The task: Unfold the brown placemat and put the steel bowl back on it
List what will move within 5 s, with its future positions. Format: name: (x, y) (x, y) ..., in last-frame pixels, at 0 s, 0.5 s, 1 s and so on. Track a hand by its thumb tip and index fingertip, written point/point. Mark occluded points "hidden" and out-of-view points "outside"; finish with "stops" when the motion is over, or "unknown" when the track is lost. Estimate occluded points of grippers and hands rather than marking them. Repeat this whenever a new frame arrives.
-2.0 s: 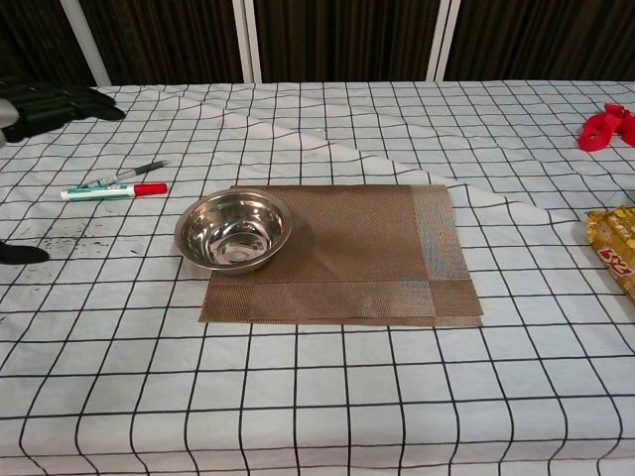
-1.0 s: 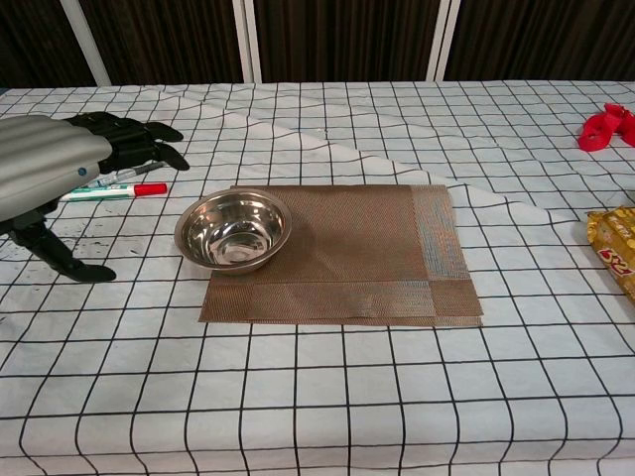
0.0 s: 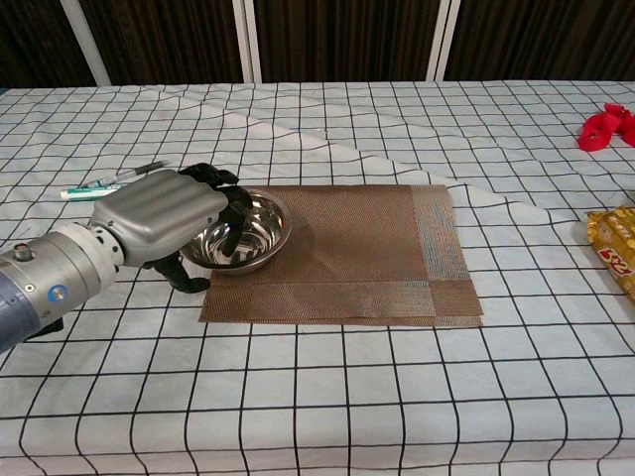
steel bowl: (233, 231) (207, 182) (98, 117) (4, 106) (5, 148) (12, 178) stops
left robot hand: (207, 285)/(227, 254) (189, 233)/(197, 215) (86, 169)/(85, 154) outside outside outside (89, 212)/(104, 183) (151, 285)/(176, 258) (190, 314)/(212, 295) (198, 315)/(218, 298) (206, 314)/(223, 302)

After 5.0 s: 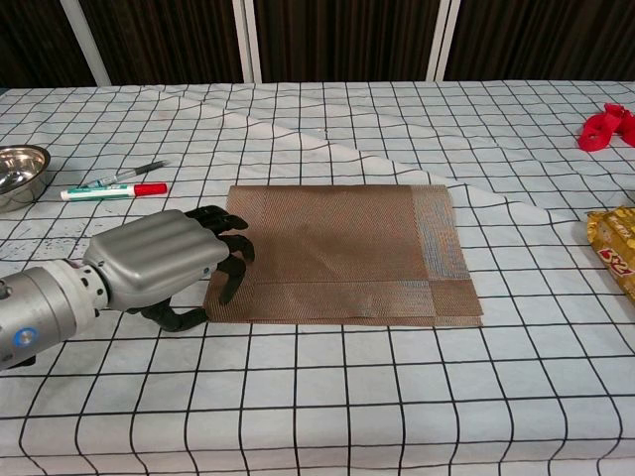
brown placemat: (339, 256) (339, 256) (335, 258) (299, 275) (247, 300) (228, 311) (232, 260) (227, 223) (232, 268) stops
left robot hand: (206, 314)/(223, 302) (210, 309)/(220, 306) (201, 302)/(208, 303) (144, 308)/(151, 310) (83, 291)/(91, 291) (81, 201)/(90, 197) (121, 89)/(126, 75) (113, 57)/(113, 48) (94, 95)/(69, 22) (18, 111)/(0, 40) outside

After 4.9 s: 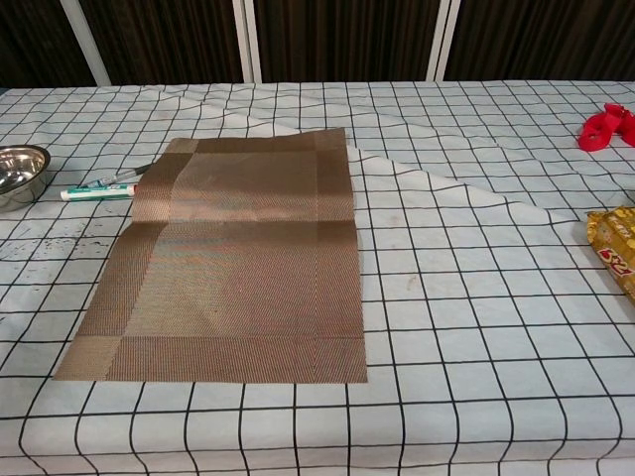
right robot hand: outside outside (633, 218)/(624, 100) (515, 341)/(409, 201) (440, 376)/(341, 250) (398, 387)/(313, 262) (380, 391)/(303, 266) (366, 392)/(298, 268) (358, 387)/(299, 271) (349, 368)/(302, 281) (341, 361)/(316, 318)

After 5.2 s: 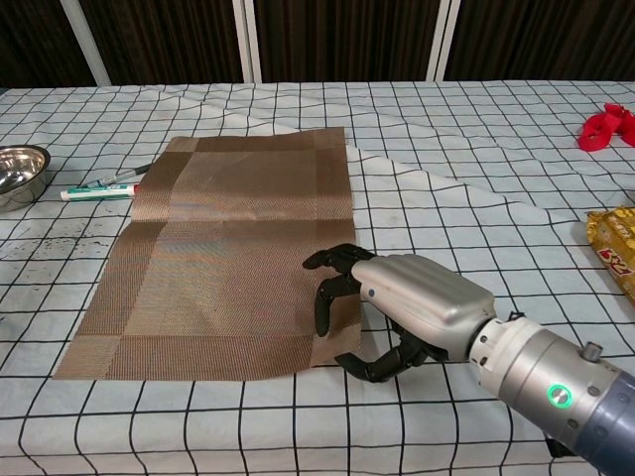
brown placemat: (231, 265) (233, 268) (240, 278) (294, 292) (361, 277) (398, 256) (401, 248) (397, 253) stops
marker with red cap: (114, 191) (114, 191) (113, 192) (106, 210) (97, 231) (93, 241) stops
right robot hand: (337, 358)/(321, 333) (341, 344)/(337, 337) (361, 349)/(357, 343) (455, 314)/(450, 308) (538, 231)/(531, 224) (553, 164)/(544, 156) (571, 140)/(534, 98) (613, 151)/(536, 57) outside outside outside

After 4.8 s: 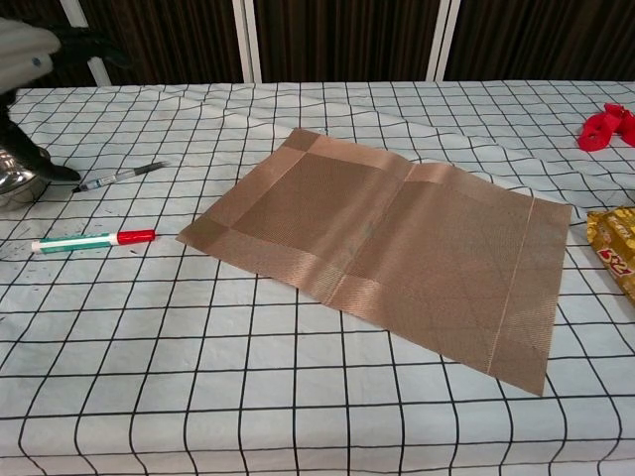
brown placemat: (397, 253) (397, 253) (397, 253) (397, 253) (397, 253) (398, 253) (400, 252) (400, 252) (398, 252) (383, 255) (349, 268)
left robot hand: (78, 177)/(130, 64) (130, 208)/(179, 125) (143, 222)/(189, 148) (167, 228)/(211, 158) (176, 240)/(221, 174) (193, 236)/(221, 203) (208, 219)/(227, 199) (216, 217)/(229, 201) (209, 214)/(216, 203) (191, 216)/(197, 204) (142, 251)/(153, 237)

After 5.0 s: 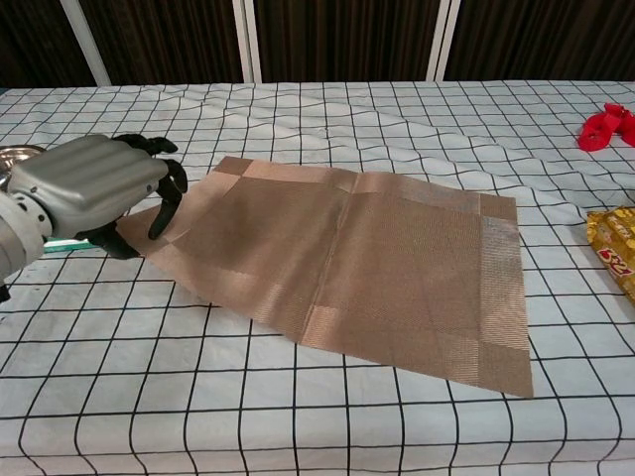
brown placemat: (349, 268) (320, 296) (317, 303) (319, 310) stops
marker with red cap: (93, 241) (90, 244) (82, 248) stops
left robot hand: (142, 251)/(153, 237) (105, 350)/(120, 333) (101, 375)/(117, 358) (92, 383)/(147, 316) (15, 301)/(80, 195) outside outside outside outside outside outside

